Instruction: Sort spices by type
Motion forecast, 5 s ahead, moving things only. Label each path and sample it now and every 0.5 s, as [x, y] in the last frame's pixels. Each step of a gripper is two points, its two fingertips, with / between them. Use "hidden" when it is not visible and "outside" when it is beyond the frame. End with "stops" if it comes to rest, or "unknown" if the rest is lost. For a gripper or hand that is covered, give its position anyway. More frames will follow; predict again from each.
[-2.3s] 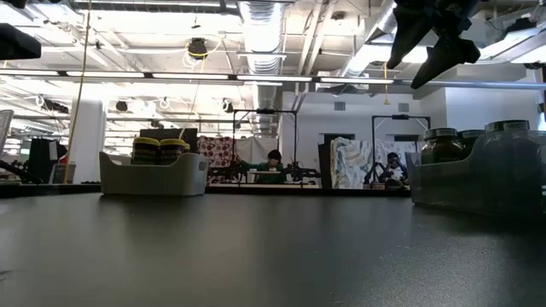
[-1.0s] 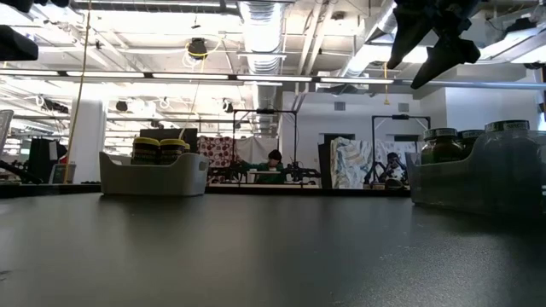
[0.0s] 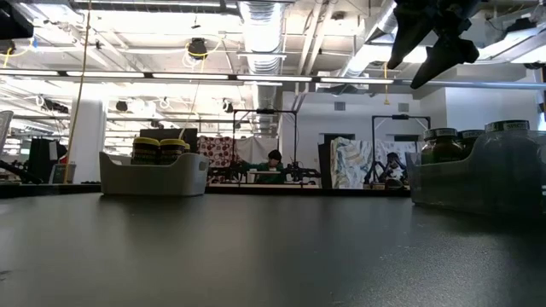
robot's left gripper: outside [85, 31]/outside [160, 30]/[133, 3] [151, 51]/[116, 19] [135, 35]/outside [133, 35]/outside [138, 26]/outside [138, 26]/outside [139, 27]/outside stops
robot's right gripper: [381, 79]/[404, 98] [381, 79]/[404, 97] [372, 32]/[382, 57] [466, 10]/[464, 41] outside outside outside outside outside outside outside

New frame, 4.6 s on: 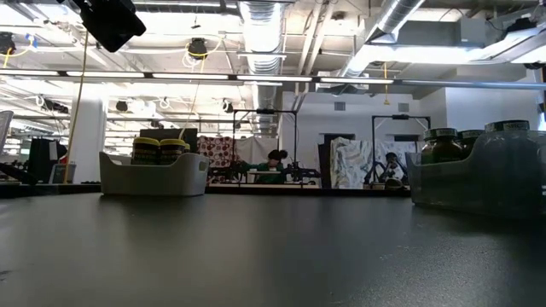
glass spice jar with black lid: hidden hidden hidden hidden [495, 42] [464, 76] [466, 106] [468, 130] [465, 147] [463, 151] [468, 158]
robot's right gripper: outside outside outside outside [472, 39]/[451, 58] [464, 86]/[444, 96] [470, 115]/[450, 123] [471, 139]/[449, 143] [462, 155]/[442, 158] [461, 157]/[440, 159] [469, 167]/[447, 169]

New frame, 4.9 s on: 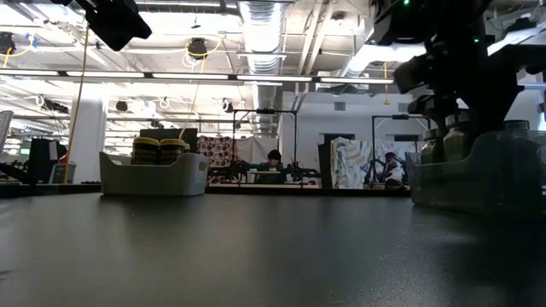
robot's left gripper: [146, 31]/outside [146, 31]/outside [146, 31]/outside [146, 31]/outside [186, 52]/[175, 25] [197, 68]/[185, 52] [159, 66]/[142, 49] [144, 84]/[124, 68] [143, 115]/[122, 102] stops
robot's right gripper: [470, 166]/[448, 168] [470, 167]/[445, 169] [478, 165]/[449, 168] [473, 128]/[452, 137] [499, 88]/[480, 105] [526, 75]/[508, 97] [496, 69]/[481, 89] [490, 65]/[475, 85] [484, 68]/[470, 85] [441, 88]/[429, 105] [421, 93]/[408, 110]

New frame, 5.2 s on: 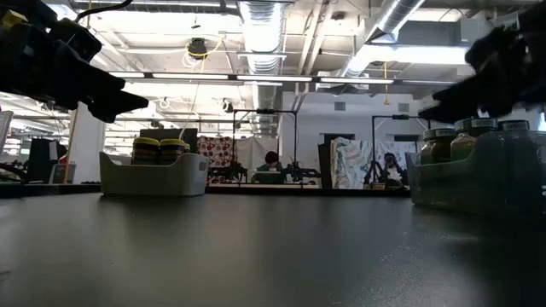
robot's right gripper: [423, 109]/[409, 124] [424, 124]/[411, 134] [421, 111]/[408, 123] [429, 99]/[411, 112] [442, 63]/[419, 82] [442, 76]/[422, 92] [441, 83]/[421, 96] [438, 99]/[418, 109] stops

